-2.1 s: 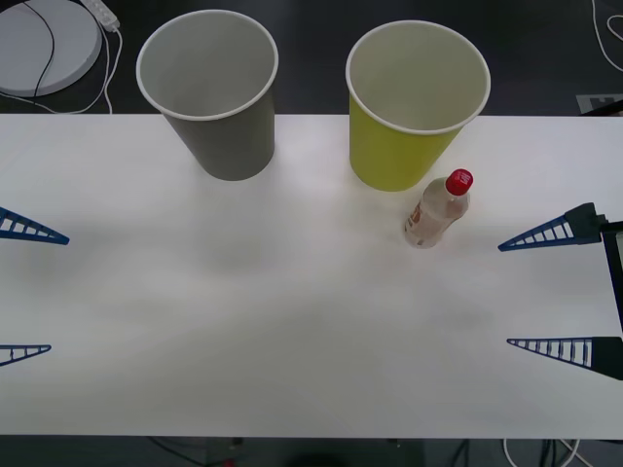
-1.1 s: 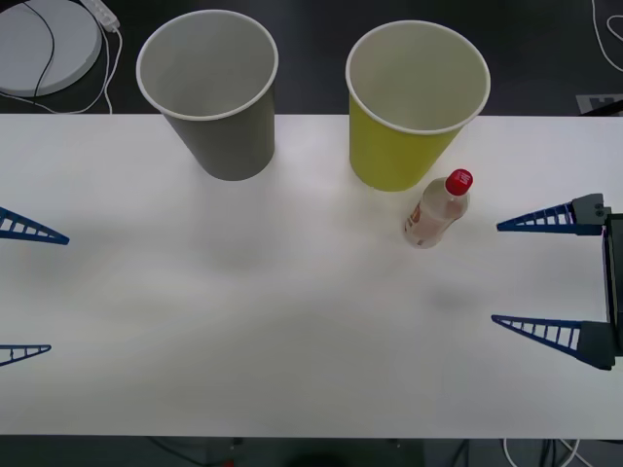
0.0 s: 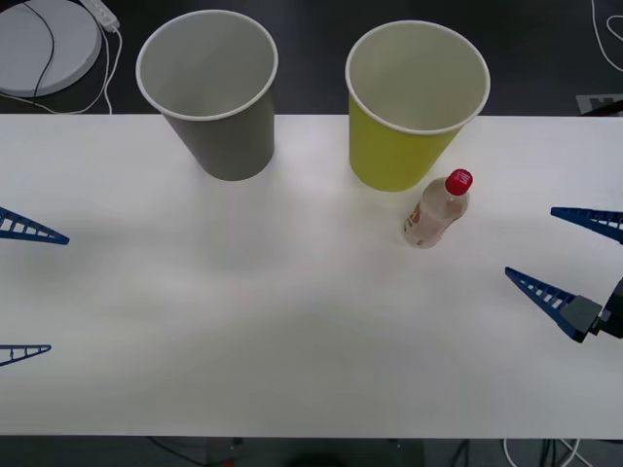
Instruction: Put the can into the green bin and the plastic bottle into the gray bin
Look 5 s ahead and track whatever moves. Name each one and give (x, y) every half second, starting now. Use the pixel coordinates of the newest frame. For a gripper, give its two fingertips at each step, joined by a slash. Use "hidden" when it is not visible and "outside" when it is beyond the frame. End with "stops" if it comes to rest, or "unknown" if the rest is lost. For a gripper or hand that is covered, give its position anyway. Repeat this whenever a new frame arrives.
robot's right gripper: (510, 271)/(553, 215) (525, 275)/(574, 225) (521, 272)/(573, 228) (494, 263)/(542, 222) (476, 253)/(524, 215) (453, 249)/(498, 213) (436, 246)/(481, 208) (424, 238)/(470, 201) (410, 232)/(456, 196) (401, 229)/(445, 194) (399, 225)/(442, 190)

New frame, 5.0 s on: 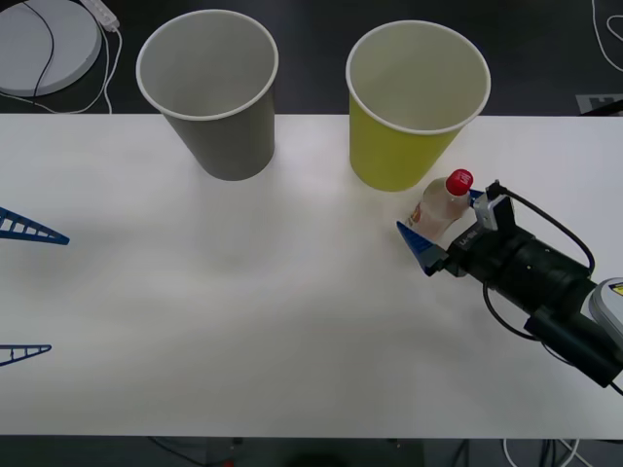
plastic bottle with red cap: (437, 210) (437, 210) (436, 211) (436, 212) (438, 212) (454, 220) (479, 223) (488, 223) (492, 223) (493, 219) (487, 209)
robot's right gripper: (399, 225)/(442, 190) (399, 222)/(443, 189) (400, 221)/(442, 189) (416, 210)/(427, 202) (418, 210)/(428, 203) (432, 218)/(442, 211) (454, 221)/(464, 214) (466, 226)/(477, 218) (467, 231)/(476, 222) (452, 224)/(461, 210) (448, 214)/(457, 198)

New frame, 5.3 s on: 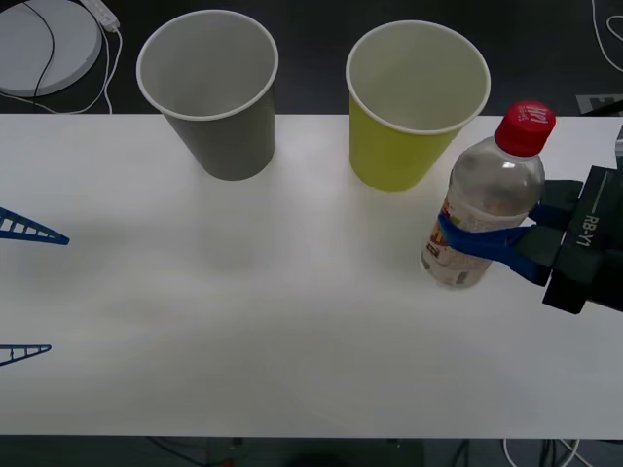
plastic bottle with red cap: (484, 201) (472, 184) (445, 165) (416, 137) (389, 100) (363, 60) (335, 33) (307, 20) (280, 12) (254, 5) (231, 4)
robot's right gripper: (443, 211)/(453, 195) (427, 198)/(438, 182) (417, 186)/(427, 167) (383, 163)/(391, 144) (359, 117)/(367, 100) (342, 73)/(351, 58) (314, 44)/(324, 30) (280, 23)/(291, 10) (252, 11)/outside (239, 6)/outside outside

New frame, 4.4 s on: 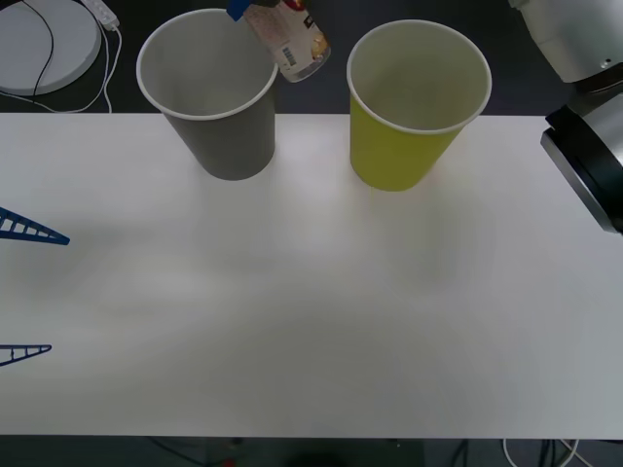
plastic bottle with red cap: (259, 6) (234, 2) (218, 10) (197, 17) (186, 17) (203, 51) (229, 88) (243, 91) (246, 89) (242, 94) (239, 94)
robot's right gripper: (243, 7)/outside outside (201, 11)/(214, 1) (183, 21)/(196, 11) (170, 21)/(183, 10) (153, 28)/outside (146, 34)/outside (149, 32)/outside (166, 6)/outside outside outside

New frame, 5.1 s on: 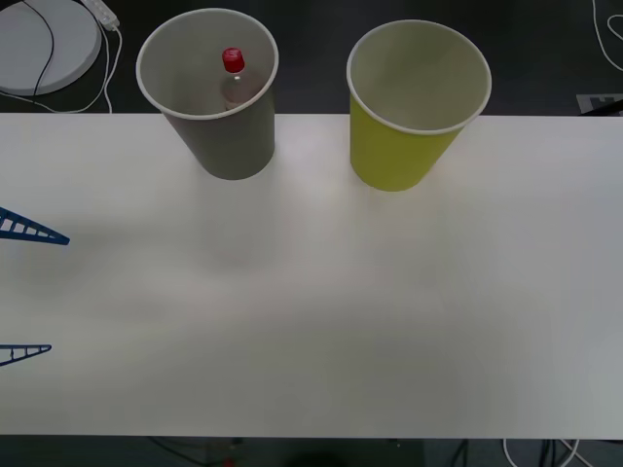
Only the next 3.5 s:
robot's right gripper: outside (398, 51)/outside (453, 138)/(488, 67) (509, 225)/(525, 140) (552, 303)/(551, 206) (567, 334)/(559, 236) (575, 320)/(567, 226) (575, 325)/(565, 233)

